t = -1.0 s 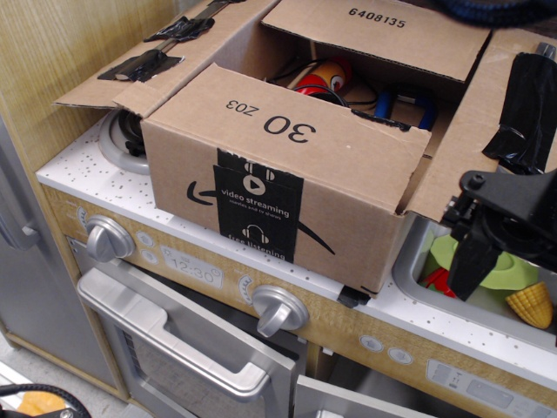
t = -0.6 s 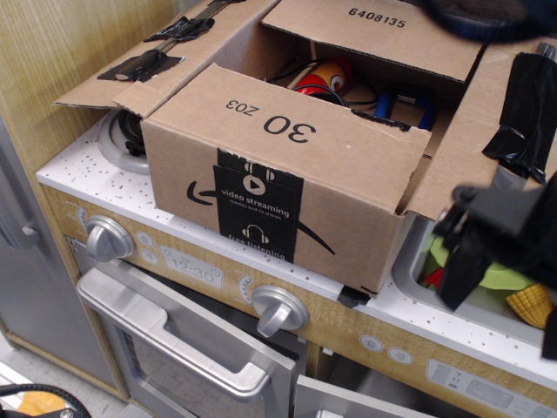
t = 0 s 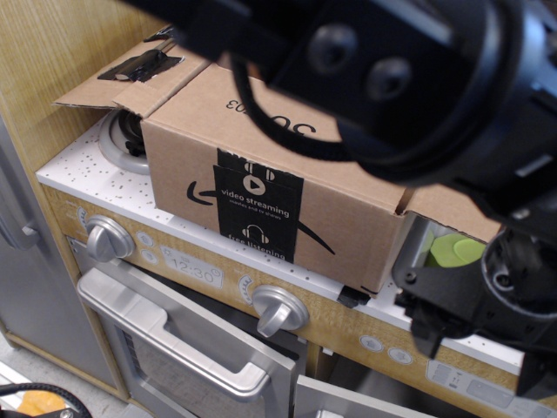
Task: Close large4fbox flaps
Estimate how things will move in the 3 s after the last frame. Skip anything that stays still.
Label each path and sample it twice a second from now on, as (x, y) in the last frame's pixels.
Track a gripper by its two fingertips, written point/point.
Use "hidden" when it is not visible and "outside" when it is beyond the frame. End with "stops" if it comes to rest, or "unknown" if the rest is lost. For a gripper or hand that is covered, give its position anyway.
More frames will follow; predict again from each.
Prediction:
black robot gripper: (431, 357)/(525, 398) (473, 340)/(552, 379) (496, 313)/(555, 352) (497, 259)/(555, 301) (480, 207)/(555, 253) (414, 158)/(480, 210) (369, 148)/(433, 198)

